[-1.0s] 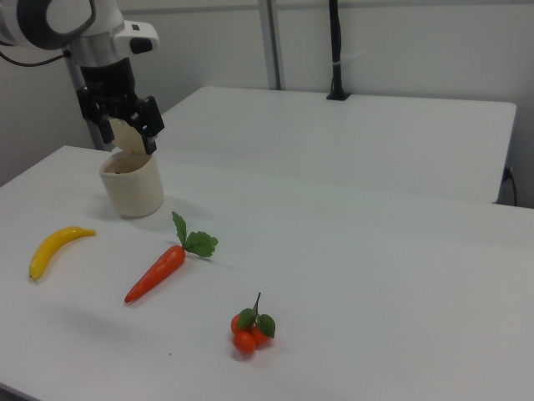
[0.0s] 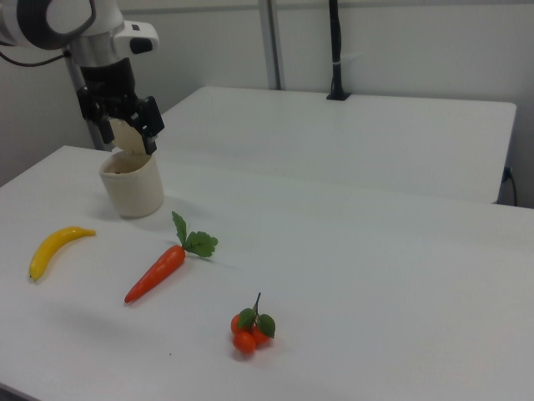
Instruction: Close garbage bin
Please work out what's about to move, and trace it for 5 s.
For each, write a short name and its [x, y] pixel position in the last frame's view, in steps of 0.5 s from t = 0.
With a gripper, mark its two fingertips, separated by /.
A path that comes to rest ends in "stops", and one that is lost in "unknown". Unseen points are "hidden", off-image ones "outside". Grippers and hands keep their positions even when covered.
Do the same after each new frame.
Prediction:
gripper: [150, 151]/[112, 141] [148, 153]/[119, 145] [138, 151]/[136, 151] [138, 140]/[137, 140] [130, 115]/[129, 115] [131, 98]/[130, 98] [134, 101]/[134, 101] [131, 109]/[130, 109] [133, 117]/[133, 116] [136, 123]/[136, 123] [131, 132]/[131, 132]

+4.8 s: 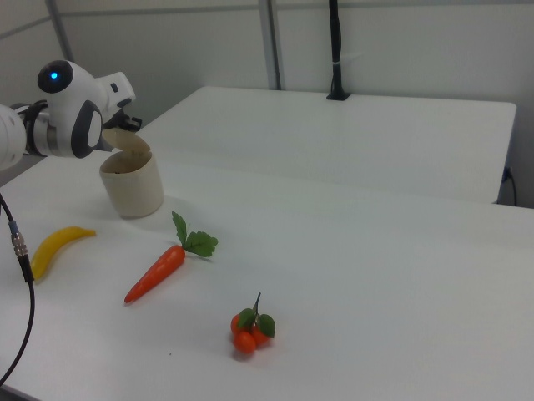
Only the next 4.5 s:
gripper: [131, 128]/[131, 127] [131, 141]/[131, 141] [124, 152]/[124, 152] [121, 159]/[120, 159] [118, 164]/[117, 164] [117, 163]/[116, 163] [125, 145]/[125, 145] [116, 139]/[114, 138] [116, 144]/[92, 137] [130, 150]/[96, 139]

